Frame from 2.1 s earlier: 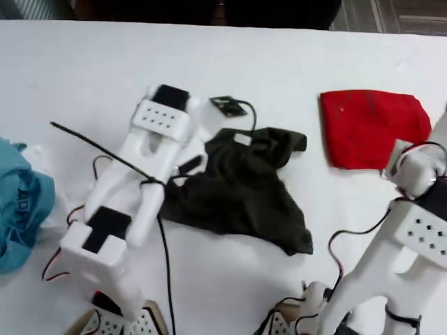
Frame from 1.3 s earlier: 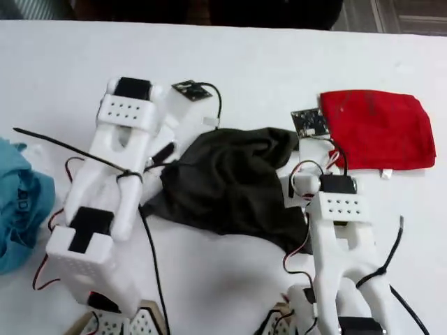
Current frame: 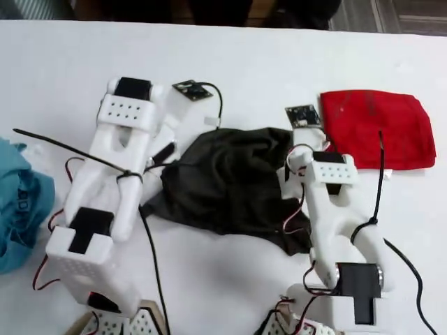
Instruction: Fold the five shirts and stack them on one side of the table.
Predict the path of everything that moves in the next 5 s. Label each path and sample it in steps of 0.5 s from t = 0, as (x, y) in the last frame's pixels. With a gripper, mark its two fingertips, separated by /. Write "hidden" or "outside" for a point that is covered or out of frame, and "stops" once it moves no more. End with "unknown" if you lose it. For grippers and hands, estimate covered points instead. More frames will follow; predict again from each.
dark olive T-shirt: (230, 187) (230, 187) (230, 187) (238, 188) (269, 185) (278, 189) stops
left gripper: (166, 165)/(168, 168) (166, 165)/(168, 168) (166, 165)/(168, 168) (166, 165)/(169, 168) (194, 173)/(197, 176) (217, 176)/(223, 179) (211, 178)/(216, 181) (197, 179)/(200, 182) (195, 166)/(205, 170) (195, 154)/(209, 159) (201, 147)/(209, 150)
right gripper: (286, 174)/(306, 173) (281, 175)/(300, 173) (281, 172)/(286, 172) (323, 172)/(328, 172) (383, 162)/(387, 164) (408, 167)/(413, 169) (414, 168)/(418, 170) stops

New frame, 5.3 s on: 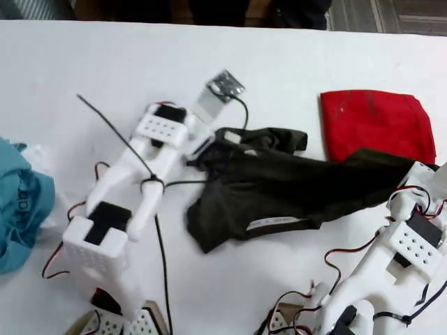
left gripper: (205, 142)/(209, 145) (203, 140)/(212, 145) (223, 158)/(233, 163) (218, 150)/(224, 154) (214, 142)/(218, 145) (213, 141)/(221, 145) (214, 148)/(223, 152) (215, 147)/(221, 150) (216, 140)/(219, 143) stops

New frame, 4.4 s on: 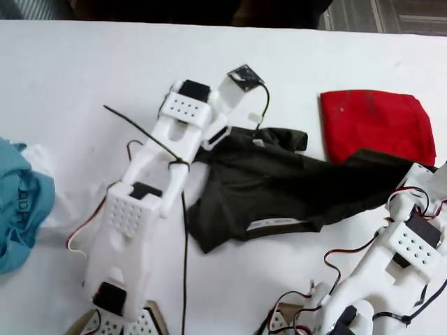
dark olive T-shirt: (282, 186) (282, 185) (282, 184) (282, 185) (283, 186) (283, 187) (282, 187) (283, 176) (286, 151) (296, 143) (166, 202)
left gripper: (215, 142)/(220, 144) (216, 138)/(221, 141) (217, 135)/(221, 138) (221, 138)/(228, 141) (227, 144)/(239, 149) (231, 145)/(245, 150) (234, 134)/(240, 138) (220, 114)/(223, 117) (194, 76)/(198, 79) (120, 124)/(124, 128) (38, 118)/(42, 121)
right gripper: (413, 167)/(417, 170) (412, 167)/(416, 169) (410, 166)/(415, 168) (408, 166)/(412, 168) (403, 166)/(408, 168) (401, 165)/(405, 167) (401, 165)/(405, 167) (403, 149)/(408, 151) (409, 108)/(414, 110) (439, 53)/(445, 54) (433, 110)/(446, 112)

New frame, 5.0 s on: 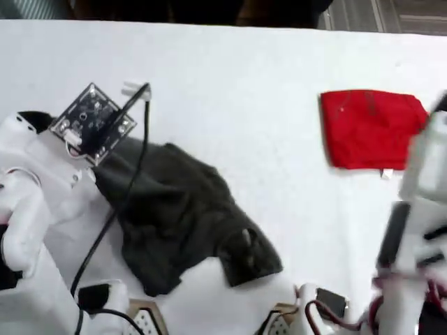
dark olive T-shirt: (166, 202) (167, 211) (172, 211) (185, 193) (198, 176) (205, 167) stops
left gripper: (38, 118)/(42, 121) (45, 161)/(49, 164) (77, 172)/(80, 175) (92, 172)/(95, 175) (107, 171)/(110, 174) (115, 171)/(118, 174) stops
right gripper: (433, 110)/(446, 112) (223, 157)/(244, 147) (193, 193)/(208, 183) (210, 162)/(222, 156) (227, 132)/(235, 128) (233, 125)/(243, 122) (228, 149)/(241, 145) (224, 165)/(238, 160) (224, 168)/(236, 164) (226, 173)/(236, 169) (232, 186)/(242, 181)

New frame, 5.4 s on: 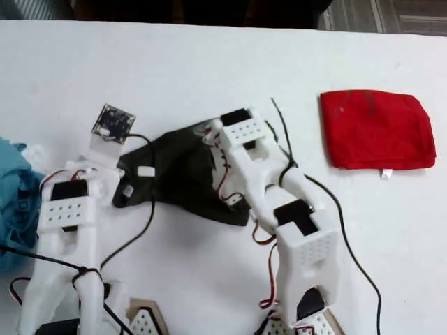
dark olive T-shirt: (205, 168) (205, 168) (206, 168) (207, 168) (207, 168) (207, 169) (210, 163) (213, 157) (215, 152) (217, 146) (234, 131)
left gripper: (116, 171)/(119, 174) (116, 171)/(119, 174) (116, 171)/(119, 174) (116, 171)/(119, 174) (116, 171)/(119, 174) (116, 171)/(119, 174) (116, 171)/(119, 174) (114, 166)/(118, 169) (112, 160)/(116, 163) (110, 154)/(114, 158) (77, 100)/(82, 103)
right gripper: (230, 186)/(240, 181) (231, 187)/(240, 182) (237, 183)/(248, 179) (241, 192)/(253, 187) (240, 194)/(252, 189) (243, 194)/(249, 191) (256, 163)/(261, 161) (276, 140)/(281, 139) (297, 121)/(302, 120) (318, 102)/(323, 101) (364, 48)/(371, 47)

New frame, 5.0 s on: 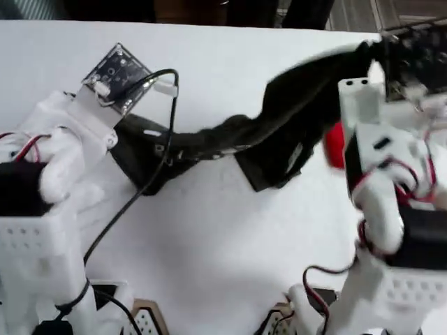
dark olive T-shirt: (234, 131) (170, 167) (177, 169) (169, 170) (176, 166) (215, 147) (227, 142) stops
left gripper: (77, 100)/(82, 103) (47, 96)/(52, 100) (70, 86)/(75, 89) (46, 89)/(51, 92) (55, 96)/(60, 100) (103, 135)/(107, 139) (126, 171)/(130, 174) (123, 167)/(126, 170) stops
right gripper: (364, 48)/(371, 47) (384, 96)/(431, 83) (251, 139)/(275, 133) (205, 169)/(220, 160) (226, 151)/(231, 149) (283, 94)/(288, 94) (293, 90)/(302, 91) (233, 124)/(251, 118) (212, 182)/(229, 173) (208, 196)/(221, 186) (213, 198)/(220, 193)

